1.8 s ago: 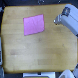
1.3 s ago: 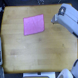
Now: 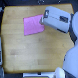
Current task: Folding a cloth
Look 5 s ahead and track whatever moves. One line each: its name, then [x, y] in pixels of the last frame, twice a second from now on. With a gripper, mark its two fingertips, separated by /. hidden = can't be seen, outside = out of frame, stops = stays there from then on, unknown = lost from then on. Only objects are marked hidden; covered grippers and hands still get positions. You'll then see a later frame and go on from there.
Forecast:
robot gripper: [42, 25]/[49, 26] [39, 25]/[46, 26] [39, 24]/[46, 26] [40, 24]/[46, 25] [40, 25]/[46, 26] [41, 25]/[45, 26] [41, 25]/[44, 26] [42, 25]/[43, 25] [42, 25]/[43, 25] [42, 24]/[42, 24] [38, 24]/[38, 24]

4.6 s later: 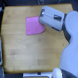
pink cloth: [35, 25] [33, 26] [30, 27] [29, 26] [28, 25] [28, 25] [28, 25] [28, 26] [27, 26] stops
robot gripper: [41, 23]/[42, 23] [37, 24]/[38, 24] [32, 25]/[33, 25] [28, 24]/[29, 24] [26, 22]/[27, 22] [25, 22]/[26, 22] [25, 23]/[26, 24] [24, 24]/[25, 25] [23, 24]/[26, 25] [21, 24]/[28, 25] [20, 22]/[27, 23]

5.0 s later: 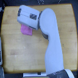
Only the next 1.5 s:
robot gripper: [20, 22]/[27, 23] [22, 18]/[30, 19] [25, 14]/[32, 15] [26, 12]/[34, 13]

